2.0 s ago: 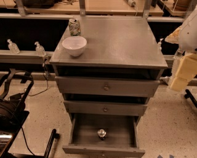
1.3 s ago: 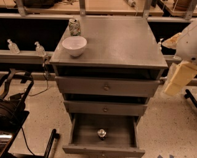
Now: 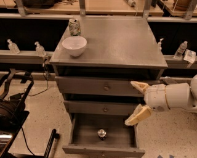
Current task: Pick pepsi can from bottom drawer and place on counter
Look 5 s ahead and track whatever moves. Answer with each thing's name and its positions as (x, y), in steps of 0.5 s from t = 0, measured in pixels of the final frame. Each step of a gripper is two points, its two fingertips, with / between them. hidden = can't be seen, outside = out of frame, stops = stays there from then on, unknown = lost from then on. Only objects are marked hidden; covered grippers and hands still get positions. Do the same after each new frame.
robot gripper: (131, 82)/(126, 123) (129, 88)/(121, 128) (124, 93)/(116, 132) (117, 99)/(110, 136) (114, 101)/(107, 137) (114, 107)/(106, 140) (114, 118)/(106, 148) (113, 118)/(105, 148) (110, 119)/(103, 147) (107, 121)/(101, 146) (106, 121)/(99, 144)

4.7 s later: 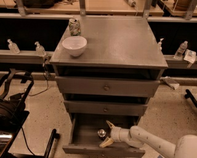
robot gripper: (106, 121)/(100, 146) (106, 121)/(99, 143) (106, 121)/(98, 139) (102, 125)/(97, 136) (99, 125)/(95, 137) (99, 126)/(95, 138) (102, 124)/(96, 140) (104, 122)/(97, 142) (103, 125)/(98, 138) (103, 127)/(100, 135) (104, 127)/(101, 135)

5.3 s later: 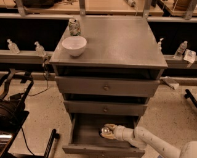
blue pepsi can: (104, 132) (107, 130) (111, 130) (110, 128) (106, 127) (104, 122) (106, 114) (105, 111) (109, 100) (114, 84) (119, 69)
robot gripper: (105, 125)/(101, 134) (107, 123)/(104, 133) (110, 122)/(107, 133) (109, 121)/(107, 132) (104, 119)/(103, 132) (102, 113)/(103, 126) (103, 104)/(104, 120) (102, 101)/(103, 117) (105, 88)/(108, 103) (111, 71)/(115, 84) (117, 54)/(120, 67)

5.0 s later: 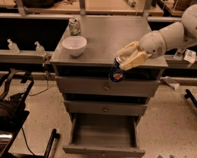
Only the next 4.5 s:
blue pepsi can: (119, 69) (121, 57) (124, 50) (125, 47) (125, 48) (125, 48) (125, 46) stops
robot gripper: (117, 54)/(120, 67) (119, 43)/(121, 54) (122, 37)/(123, 46) (123, 34)/(122, 42) (122, 36)/(121, 42) (121, 36)/(120, 42) (123, 35)/(119, 44) (127, 32)/(119, 47) (132, 28)/(124, 45) (136, 24)/(129, 43)

